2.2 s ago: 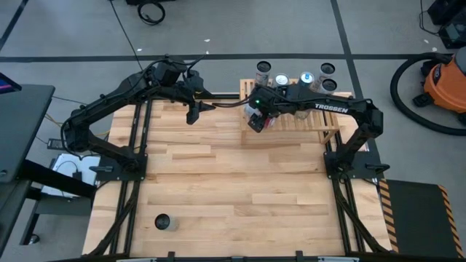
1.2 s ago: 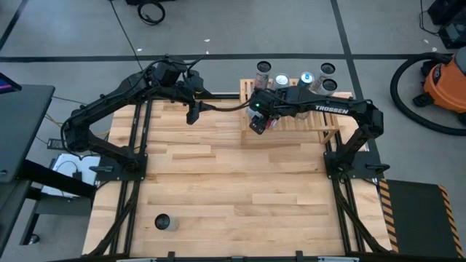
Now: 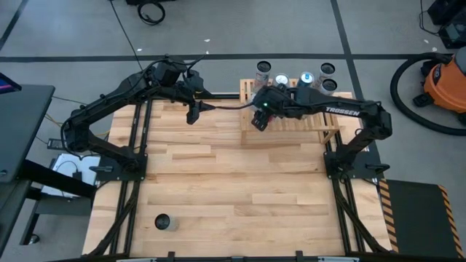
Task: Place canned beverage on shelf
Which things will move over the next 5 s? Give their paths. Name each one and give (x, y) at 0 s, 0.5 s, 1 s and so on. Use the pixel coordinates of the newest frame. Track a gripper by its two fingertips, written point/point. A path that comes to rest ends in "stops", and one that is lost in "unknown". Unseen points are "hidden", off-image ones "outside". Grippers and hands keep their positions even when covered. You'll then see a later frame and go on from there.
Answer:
white and red beverage can: (262, 106) (258, 99) (261, 103) (266, 110) (273, 112) stops
robot's right gripper: (257, 111)/(266, 100) (252, 103)/(263, 91) (252, 109)/(265, 99) (258, 112)/(273, 105) (266, 113)/(281, 108) (271, 112)/(286, 109) (270, 115)/(285, 111) (270, 113)/(285, 110) (270, 111)/(285, 109) (268, 115)/(283, 112) (269, 115)/(283, 112)

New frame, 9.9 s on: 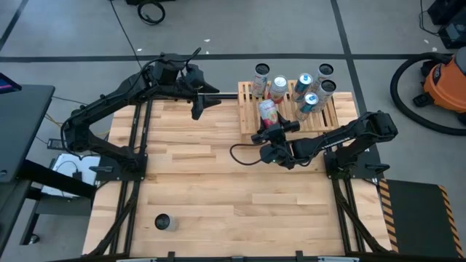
white and red beverage can: (269, 114) (268, 114) (267, 114) (267, 114) (268, 115) (268, 116) (266, 112) (264, 106) (262, 101) (257, 105) (252, 109)
robot's left gripper: (219, 92)/(221, 102) (218, 88)/(223, 104) (219, 90)/(224, 104) (221, 87)/(226, 102) (222, 89)/(227, 104) (227, 97)/(232, 111) (239, 106)/(242, 121) (245, 100)/(248, 115) (252, 97)/(254, 114) (256, 93)/(254, 113) (257, 96)/(254, 117)
robot's right gripper: (262, 117)/(276, 113) (261, 117)/(275, 112) (261, 116)/(275, 111) (262, 116)/(276, 111) (261, 115)/(275, 110) (261, 116)/(276, 112) (258, 117)/(273, 110) (257, 112)/(273, 103) (253, 106)/(268, 93) (250, 109)/(264, 95) (245, 115)/(257, 99)

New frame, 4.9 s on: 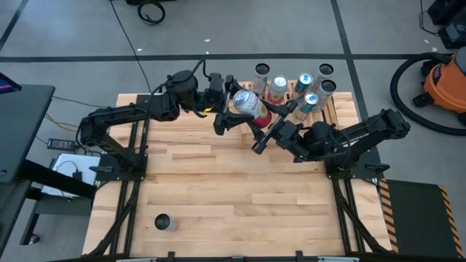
white and red beverage can: (253, 109) (251, 110) (251, 110) (250, 113) (248, 120) (245, 126) (240, 132) (236, 136) (234, 141) (231, 149) (230, 157)
robot's left gripper: (257, 96)/(254, 117) (257, 97)/(254, 116) (257, 99)/(254, 115) (257, 100)/(255, 117) (256, 104)/(254, 121) (254, 117)/(250, 133) (249, 124)/(244, 140) (247, 130)/(240, 146) (244, 134)/(237, 150) (243, 145)/(234, 161) (242, 153)/(232, 169)
robot's right gripper: (245, 115)/(258, 99) (243, 115)/(256, 99) (242, 116)/(256, 98) (243, 114)/(259, 96) (248, 118)/(265, 101) (260, 117)/(279, 101) (274, 117)/(292, 99) (275, 139)/(286, 115) (268, 162)/(268, 138) (252, 160)/(253, 137) (238, 168)/(238, 147)

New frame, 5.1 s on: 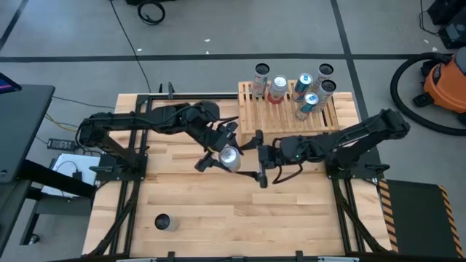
white and red beverage can: (230, 159) (230, 160) (231, 162) (231, 162) (231, 159) (230, 154) (230, 150) (234, 146) (241, 141) (249, 139) (259, 131)
robot's left gripper: (242, 156)/(231, 171) (241, 161)/(229, 176) (243, 159)/(232, 174) (244, 158)/(232, 174) (245, 156)/(234, 173) (247, 151)/(238, 169) (246, 148)/(239, 165) (246, 144)/(239, 160) (244, 133)/(238, 147) (244, 133)/(239, 145) (246, 130)/(240, 144)
robot's right gripper: (236, 171)/(235, 150) (231, 175)/(229, 153) (229, 173)/(228, 154) (229, 172)/(228, 154) (229, 171)/(228, 153) (228, 163)/(229, 146) (228, 156)/(231, 139) (229, 153)/(234, 137) (235, 147)/(242, 132) (243, 147)/(252, 133) (252, 137)/(263, 126)

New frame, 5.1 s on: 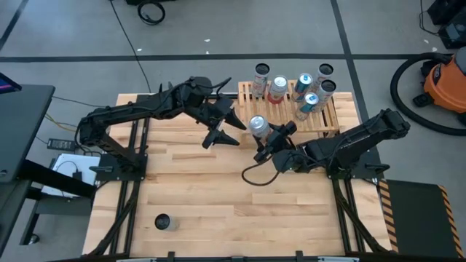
white and red beverage can: (261, 130) (269, 120) (276, 110) (282, 107) (286, 113) (287, 120) (285, 129) (287, 126) (285, 124) (284, 120) (285, 119)
robot's left gripper: (245, 130)/(239, 145) (241, 131)/(236, 145) (230, 129)/(223, 144) stops
robot's right gripper: (254, 134)/(265, 123) (247, 123)/(258, 111) (255, 124)/(257, 107) (277, 117)/(281, 99) (289, 115)/(293, 99) (280, 127)/(284, 114) (279, 135)/(285, 122) (280, 131)/(289, 119) (277, 128)/(288, 118) (277, 123)/(289, 113) (276, 125)/(289, 113)

